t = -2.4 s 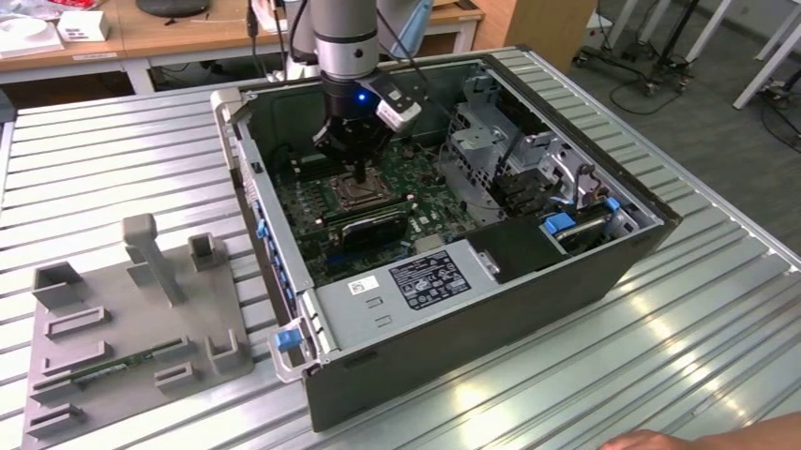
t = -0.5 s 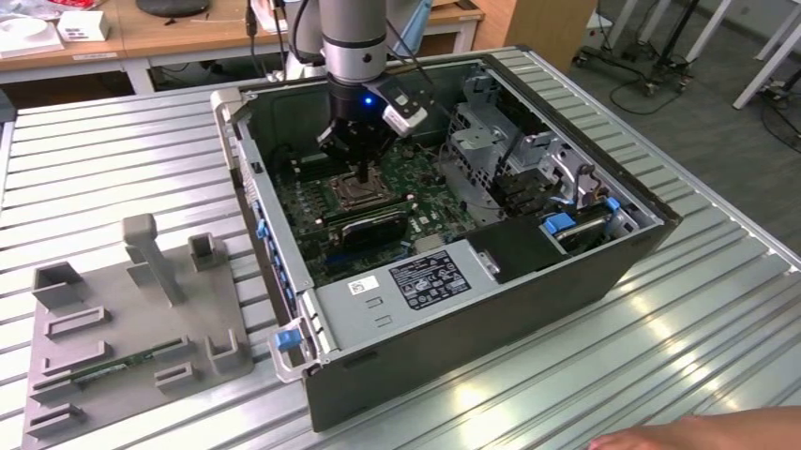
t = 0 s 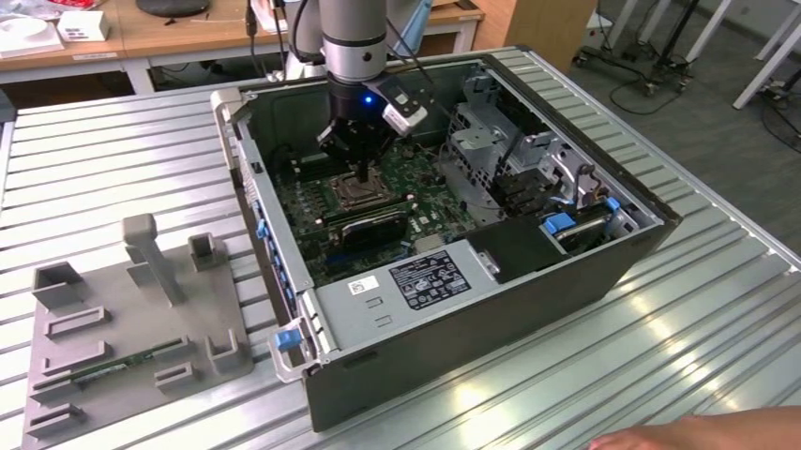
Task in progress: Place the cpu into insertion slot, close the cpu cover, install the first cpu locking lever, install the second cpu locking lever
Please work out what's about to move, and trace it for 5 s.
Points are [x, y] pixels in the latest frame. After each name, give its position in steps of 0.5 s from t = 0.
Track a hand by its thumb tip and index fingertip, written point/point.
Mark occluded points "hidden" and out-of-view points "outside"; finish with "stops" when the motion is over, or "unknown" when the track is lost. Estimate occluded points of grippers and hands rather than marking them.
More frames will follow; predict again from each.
human hand: [619, 448]/[589, 445] [630, 448]/[610, 438] outside outside outside outside outside outside outside outside outside

